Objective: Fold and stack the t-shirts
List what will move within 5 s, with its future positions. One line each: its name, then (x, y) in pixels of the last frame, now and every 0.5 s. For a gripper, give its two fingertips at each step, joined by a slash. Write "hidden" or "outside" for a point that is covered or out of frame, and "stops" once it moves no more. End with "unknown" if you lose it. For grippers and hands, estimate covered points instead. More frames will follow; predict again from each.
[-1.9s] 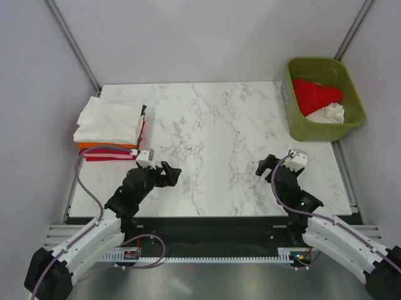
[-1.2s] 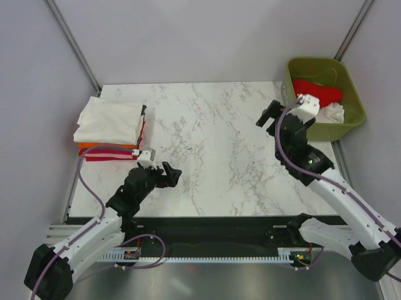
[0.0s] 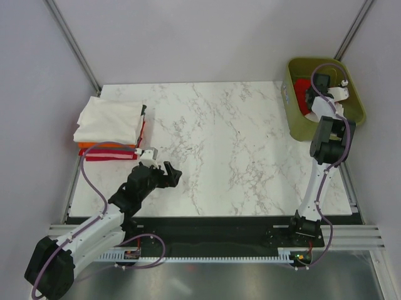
red t-shirt: (315, 95) (311, 55) (278, 70) (241, 129) (238, 142) (237, 145) (237, 145) (229, 144) (177, 137) (185, 163) (193, 178)
robot's left gripper: (165, 171)/(180, 171) (165, 170)/(180, 171) (164, 168)/(179, 169) (158, 164)/(174, 164) (172, 167)/(188, 168) (197, 164)/(210, 162) (213, 167)/(223, 164) (217, 157)/(217, 157) (194, 97)/(194, 97) (216, 158)/(235, 166) (173, 168)/(191, 170)
robot's right gripper: (312, 96)/(314, 105) (319, 75)/(319, 75) (293, 20)/(293, 20) (250, 126)/(264, 134) (262, 141)/(280, 148) (271, 147)/(285, 153) (271, 145)/(285, 151) (271, 145)/(285, 151) (270, 145)/(283, 151) (266, 146)/(281, 152) (227, 165)/(238, 164)

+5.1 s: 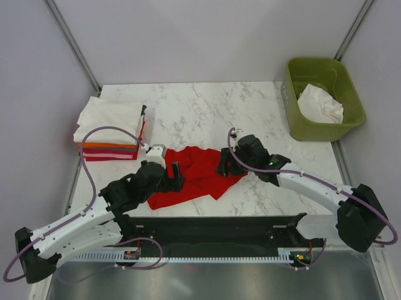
red t-shirt: (193, 178) (190, 178) (191, 176) (193, 175) (200, 165) (206, 162) stops
robot's left gripper: (165, 176)/(184, 178) (151, 185)/(169, 180) (154, 183)/(171, 178) (162, 180)/(171, 178) (164, 158)/(164, 158) (163, 174)/(169, 172) (160, 178)/(175, 174) (156, 173)/(170, 167) (158, 168)/(171, 163) (155, 165)/(167, 160) (152, 159)/(162, 155)
robot's right gripper: (216, 171)/(228, 168) (188, 170)/(204, 168) (202, 160)/(202, 160) (218, 157)/(218, 157) (240, 134)/(240, 134) (277, 140)/(289, 152) (226, 147)/(237, 148) (200, 154)/(210, 150) (219, 162)/(219, 162) (248, 157)/(248, 157) (271, 167)/(271, 167)

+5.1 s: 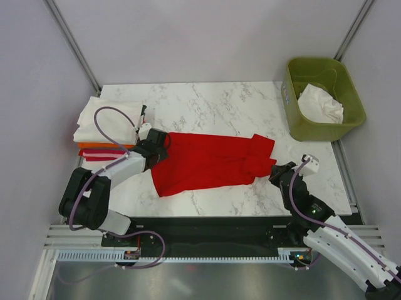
robot's left gripper: (153, 157)/(162, 153) (158, 156)/(158, 156) (156, 143)/(156, 143) (152, 164)/(159, 161) (152, 164)/(158, 162) (154, 169)/(163, 165) (153, 170)/(161, 166) (158, 159)/(163, 158) (159, 161)/(162, 160) (162, 163)/(162, 163) (157, 141)/(157, 141)
robot's right gripper: (272, 166)/(272, 166) (272, 168)/(272, 168) (273, 167)/(273, 167) (273, 170)/(273, 170) (271, 172)/(271, 172) (271, 172)/(271, 172) (267, 172)/(267, 172) (265, 173)/(265, 173) (265, 172)/(265, 172) (265, 172)/(265, 172) (269, 158)/(269, 158)

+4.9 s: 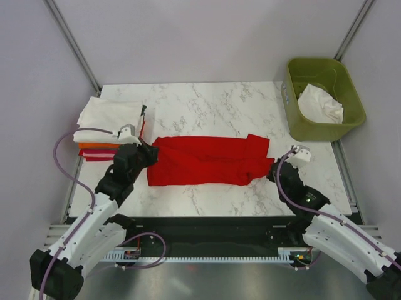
red t-shirt: (209, 161) (201, 126) (197, 130) (201, 120) (210, 82) (211, 69) (213, 110) (213, 124) (215, 134) stops
robot's left gripper: (157, 147)/(157, 147) (148, 91)/(148, 91) (43, 94)/(43, 94) (139, 58)/(139, 58) (152, 18)/(152, 18) (151, 8)/(151, 8) (168, 102)/(168, 102) (165, 138)/(165, 138) (163, 161)/(163, 161) (161, 164)/(161, 164) (160, 148)/(160, 148)
robot's right gripper: (271, 164)/(271, 164) (268, 104)/(268, 104) (372, 102)/(372, 102) (307, 89)/(307, 89) (288, 55)/(288, 55) (294, 56)/(294, 56) (279, 117)/(279, 117) (282, 146)/(282, 146) (290, 166)/(290, 166) (287, 172)/(287, 172) (286, 170)/(286, 170)

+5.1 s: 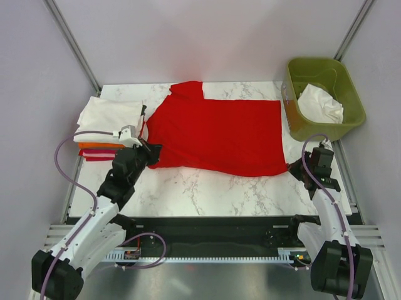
robot's left gripper: (160, 144)/(160, 144) (160, 131)/(160, 131) (160, 124)/(160, 124) (162, 123)/(162, 123) (165, 119)/(165, 119) (168, 115)/(168, 115) (162, 111)/(177, 110) (159, 136)/(170, 132) (156, 149)/(168, 145) (155, 154)/(166, 149) (158, 168)/(167, 161)
robot's right gripper: (287, 166)/(287, 166) (288, 157)/(288, 157) (288, 147)/(288, 147) (288, 143)/(288, 143) (285, 142)/(285, 142) (287, 141)/(287, 142) (287, 135)/(293, 141) (285, 158)/(289, 164) (283, 161)/(286, 167) (291, 165)/(291, 165) (298, 170)/(298, 170)

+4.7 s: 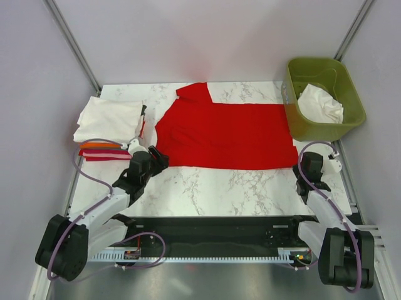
red t-shirt: (223, 133) (223, 134) (223, 134) (223, 134) (220, 135) (219, 128) (217, 151) (217, 153) (217, 145) (214, 123) (217, 134)
robot's left gripper: (158, 162)/(167, 156) (158, 169)/(165, 162) (160, 162)/(160, 162) (156, 158)/(156, 158) (155, 155)/(155, 155) (146, 151)/(146, 151) (145, 182)/(145, 182) (146, 185)/(146, 185) (144, 169)/(144, 169) (111, 105)/(111, 105) (125, 68)/(125, 68)
robot's right gripper: (299, 165)/(299, 165) (298, 171)/(298, 171) (298, 171)/(298, 171) (299, 167)/(299, 167) (298, 163)/(298, 163) (304, 157)/(304, 157) (296, 182)/(296, 182) (296, 184)/(296, 184) (300, 168)/(300, 168) (346, 103)/(346, 103) (326, 78)/(326, 78)

